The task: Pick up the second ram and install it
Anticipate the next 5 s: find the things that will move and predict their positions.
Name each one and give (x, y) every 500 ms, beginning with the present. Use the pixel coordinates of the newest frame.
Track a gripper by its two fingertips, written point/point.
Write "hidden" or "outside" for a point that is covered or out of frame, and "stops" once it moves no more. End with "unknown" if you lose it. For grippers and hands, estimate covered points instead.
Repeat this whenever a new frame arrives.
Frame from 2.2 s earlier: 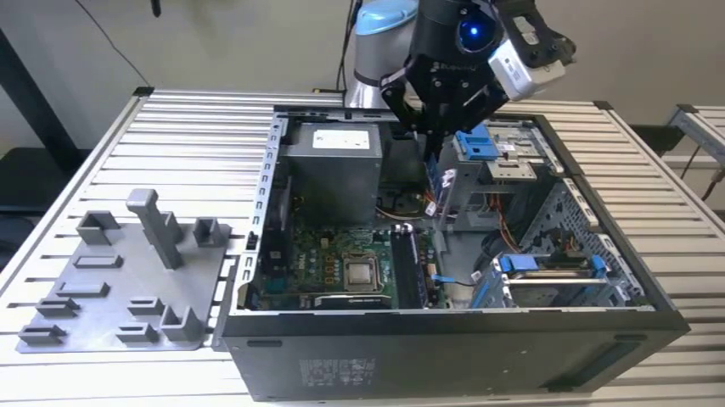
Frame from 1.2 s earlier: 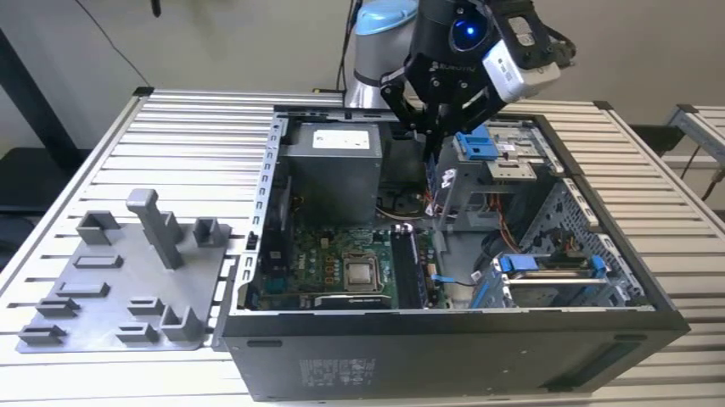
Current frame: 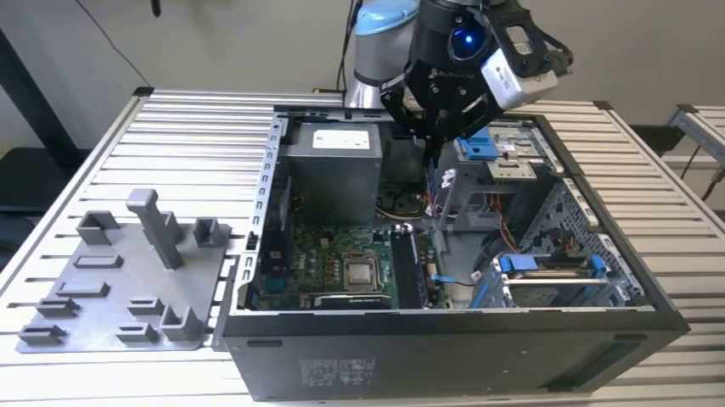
RAM stick: (432, 176) (432, 179) (433, 182) (434, 184) (434, 187) (434, 187) (433, 188) (432, 192) (431, 196) (431, 200) (429, 205)
gripper: (432, 161)/(428, 160) (432, 163)/(429, 163) (434, 167)/(430, 166) (434, 169)/(431, 169) (434, 171)/(431, 171) (434, 171)/(431, 171) (434, 171)/(431, 171) (434, 172)/(431, 172) (433, 178)/(429, 178) (431, 183)/(428, 183) (430, 188)/(427, 187)

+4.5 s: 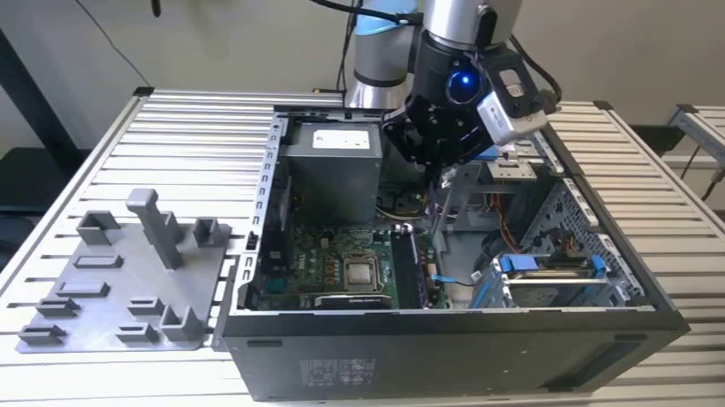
RAM stick: (431, 200) (429, 205) (428, 209) (426, 214) (425, 218) (423, 222) (420, 227) (418, 231) (416, 235) (414, 239) (413, 243)
gripper: (431, 183)/(428, 183) (430, 188)/(427, 187) (429, 192)/(426, 192) (428, 198)/(424, 197) (426, 202)/(423, 202) (425, 207)/(421, 207) (423, 212)/(419, 212) (419, 217)/(415, 217) (417, 221)/(414, 221) (415, 226)/(412, 226) (414, 231)/(411, 230)

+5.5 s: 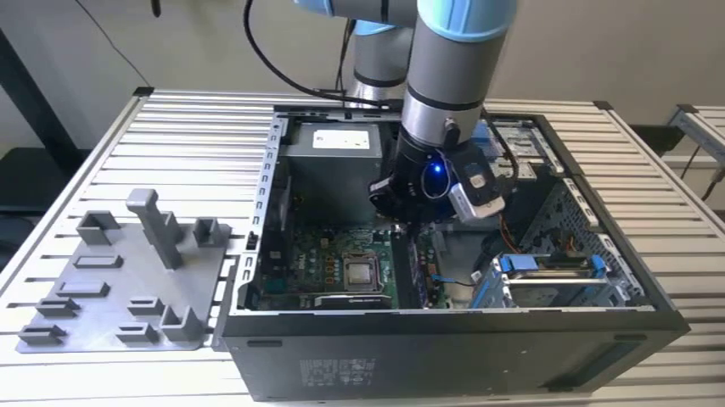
RAM stick: (412, 248) (411, 251) (410, 255) (410, 258) stops
gripper: (413, 236)/(410, 236) (411, 242)/(408, 242) (409, 247)/(406, 247) (409, 251)/(406, 251) (408, 253)/(405, 253) stops

